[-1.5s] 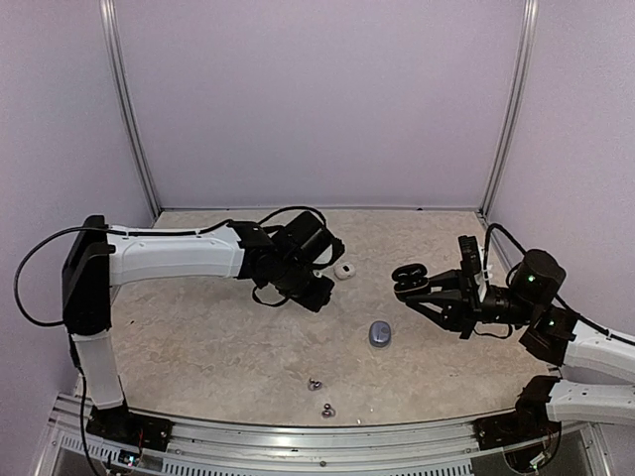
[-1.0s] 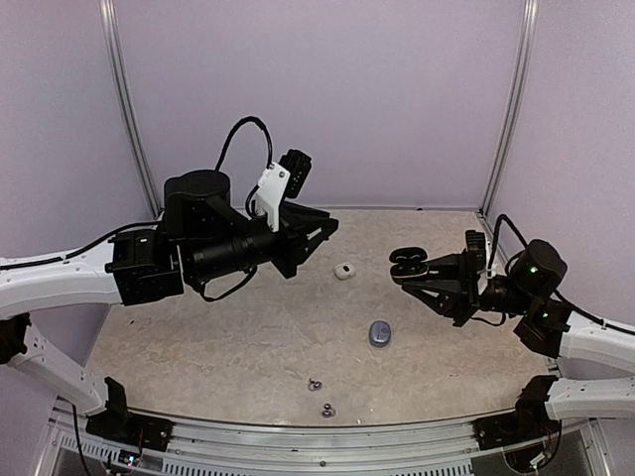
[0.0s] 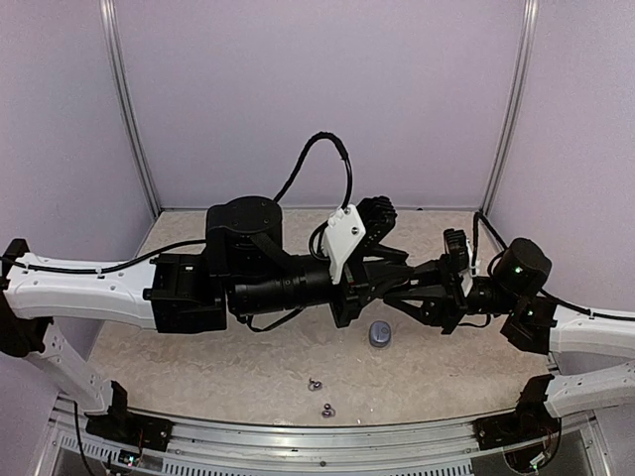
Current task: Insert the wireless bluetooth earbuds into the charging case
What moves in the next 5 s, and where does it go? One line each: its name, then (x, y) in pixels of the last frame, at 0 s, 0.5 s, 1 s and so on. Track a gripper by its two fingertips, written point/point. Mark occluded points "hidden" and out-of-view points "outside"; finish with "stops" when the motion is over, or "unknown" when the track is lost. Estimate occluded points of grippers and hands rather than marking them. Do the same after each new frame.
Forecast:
black charging case: (394, 275) (394, 276) (395, 277) (395, 277) (394, 277) (392, 277) (390, 275) (388, 266) (388, 257) (392, 256) (395, 255)
robot's left gripper: (406, 260)/(411, 271) (408, 263)/(413, 274) (410, 262)/(415, 273) (412, 264)/(417, 275) (410, 264)/(417, 280) (404, 260)/(415, 289) (384, 218)/(416, 282) (334, 190)/(381, 228) (367, 212)/(414, 238) (370, 223)/(416, 249) (361, 232)/(406, 257)
robot's right gripper: (386, 297)/(384, 285) (386, 303)/(383, 290) (386, 305)/(383, 292) (388, 305)/(385, 291) (389, 306)/(385, 292) (388, 301)/(385, 288) (387, 299)/(385, 286) (381, 283)/(383, 273) (382, 274)/(386, 264) (386, 272)/(389, 263) (388, 273)/(391, 263)

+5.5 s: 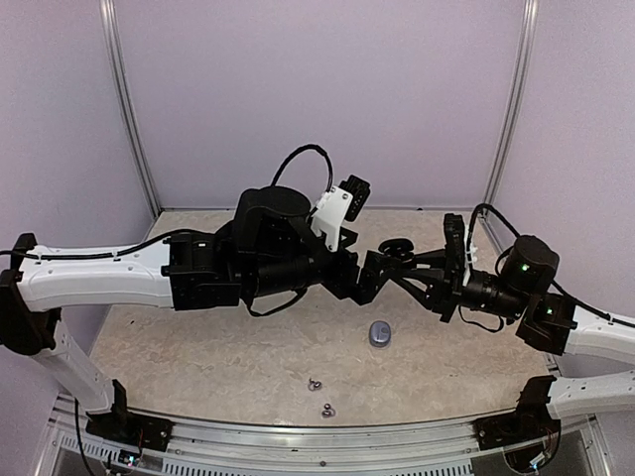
black charging case: (397, 256) (397, 266) (393, 274) (375, 276) (348, 275) (326, 275) hidden hidden hidden (316, 285) (316, 285)
robot's left gripper: (356, 238)/(398, 264) (336, 232)/(368, 269) (362, 254)/(376, 309) (375, 280)/(384, 343) (297, 224)/(335, 261) (238, 219)/(275, 226) (225, 222)/(263, 227) (240, 226)/(277, 239) (318, 262)/(351, 285) (359, 317)/(392, 335) (361, 330)/(393, 342)
robot's right gripper: (392, 273)/(395, 263) (396, 282)/(397, 270) (386, 298)/(384, 286) (385, 300)/(382, 288) (352, 266)/(356, 260) (322, 285)/(327, 284) (313, 295)/(321, 293) (327, 281)/(350, 271) (386, 254)/(414, 239) (407, 253)/(437, 249) (411, 248)/(439, 244)

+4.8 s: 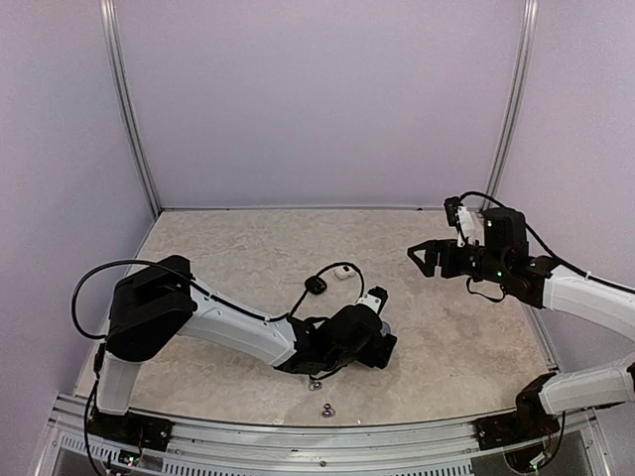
purple charging case: (380, 333) hidden (358, 321) (361, 296) (367, 294) (369, 294) (371, 294) (374, 293) (377, 293) stops
robot's left gripper: (362, 327)/(394, 342) (363, 332)/(386, 340) (339, 327)/(353, 338) (348, 291)/(361, 311) (355, 292)/(367, 314) (356, 292)/(368, 315) (356, 290)/(369, 313) (356, 288)/(372, 319) (349, 279)/(368, 317) (349, 268)/(367, 299) (356, 273)/(373, 302)
robot's right gripper: (410, 251)/(440, 248) (404, 258)/(429, 250) (398, 269)/(417, 261) (391, 290)/(395, 284) (376, 300)/(376, 295) (371, 303)/(370, 300) (371, 307)/(370, 304) (371, 307)/(370, 305) (379, 306)/(378, 300) (378, 311)/(376, 303) (377, 315)/(376, 306)

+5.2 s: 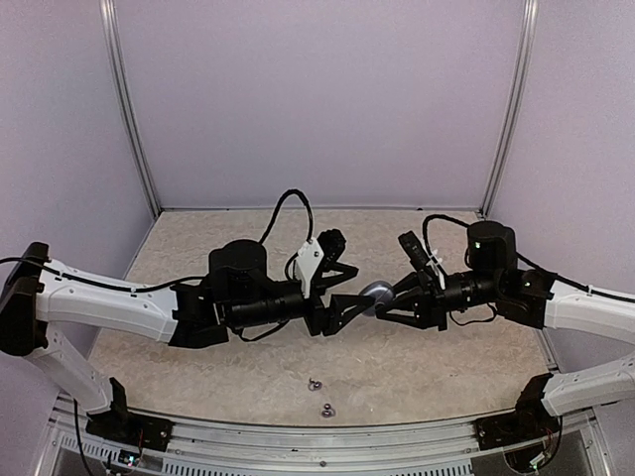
purple charging case: (377, 298) (374, 301) (376, 302) (374, 302) (373, 302) (374, 300) (374, 299) (375, 300) (377, 298) (382, 294) (388, 290)
robot's left gripper: (355, 271)/(372, 299) (331, 251)/(351, 276) (361, 276)/(377, 310) (358, 276)/(371, 306) (348, 263)/(361, 291) (295, 283)/(313, 308) (281, 373)/(290, 396) (304, 379)/(310, 402) (309, 376)/(320, 396) (309, 381)/(325, 396) (310, 377)/(325, 390)
robot's right gripper: (377, 313)/(376, 304) (377, 316)/(375, 307) (377, 317)/(375, 308) (378, 319)/(376, 308) (378, 324)/(376, 313) (380, 321)/(378, 310) (380, 318)/(378, 308) (381, 319)/(379, 309) (384, 317)/(382, 307) (384, 315)/(383, 305) (392, 307)/(391, 297)

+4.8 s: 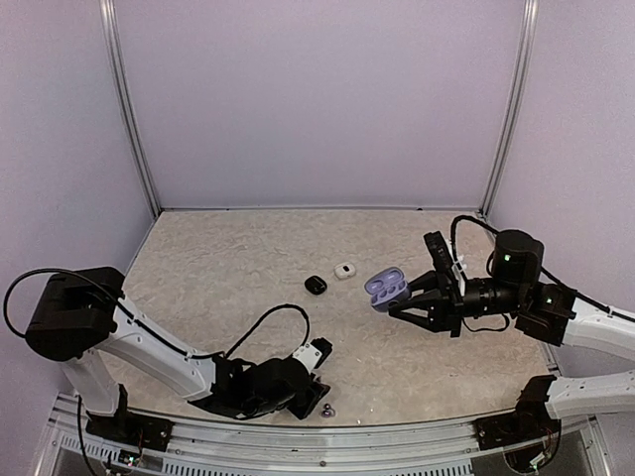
purple charging case: (388, 290) (388, 290) (388, 290) (388, 290) (388, 287) (391, 278) (391, 278) (391, 276) (390, 274) stops
shiny purple earbud: (316, 383) (316, 383) (316, 383) (317, 383) (317, 382) (316, 383) (316, 382) (316, 374) (318, 359) (334, 347) (337, 349)
robot's left gripper: (313, 377)/(327, 389) (294, 372)/(307, 393) (311, 378)/(317, 402) (317, 375)/(321, 395) (317, 375)/(320, 389) (315, 359)/(320, 377) (315, 375)/(318, 393) (317, 376)/(318, 385) (313, 351)/(316, 360) (318, 295)/(326, 308) (327, 329)/(334, 343)
robot's right gripper: (391, 308)/(390, 298) (391, 309)/(391, 298) (391, 309)/(391, 298) (391, 309)/(391, 298) (390, 306)/(391, 296) (390, 296)/(393, 285) (390, 295)/(393, 284) (390, 297)/(393, 286) (389, 292)/(393, 281) (380, 285)/(385, 276) (388, 286)/(393, 277)

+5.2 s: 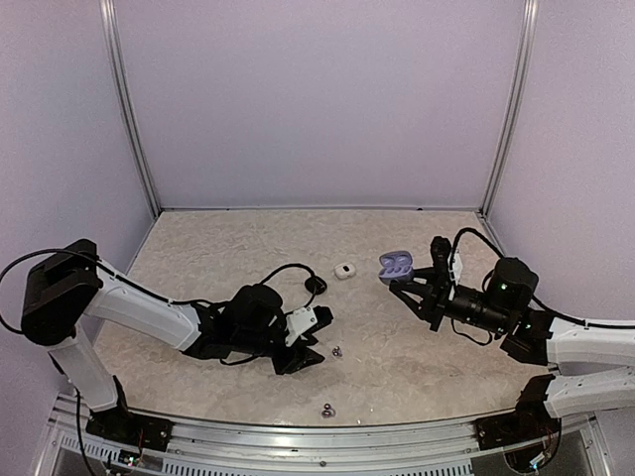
purple charging case: (396, 269) (397, 272) (397, 273) (397, 273) (397, 273) (398, 274) (395, 280) (390, 292) (381, 306) (371, 314) (366, 318)
shiny purple earbud: (337, 351) (337, 351) (337, 351) (337, 351) (337, 351) (337, 351) (339, 344) (342, 329) (349, 310) (348, 325) (352, 328)
robot's left gripper: (316, 343)/(323, 359) (321, 345)/(330, 363) (310, 333)/(318, 351) (322, 348)/(327, 363) (327, 348)/(331, 359) (329, 348)/(332, 358) (334, 352)/(334, 352) (342, 320)/(342, 321) (343, 316)/(343, 317) (341, 330)/(341, 331) (346, 330)/(346, 331)
robot's right gripper: (392, 285)/(398, 275) (393, 288)/(399, 278) (393, 289)/(399, 280) (394, 288)/(400, 279) (394, 289)/(400, 280) (394, 289)/(400, 280) (394, 289)/(400, 280) (389, 313)/(391, 302) (382, 322)/(382, 310) (374, 335)/(373, 323) (371, 338)/(370, 326)

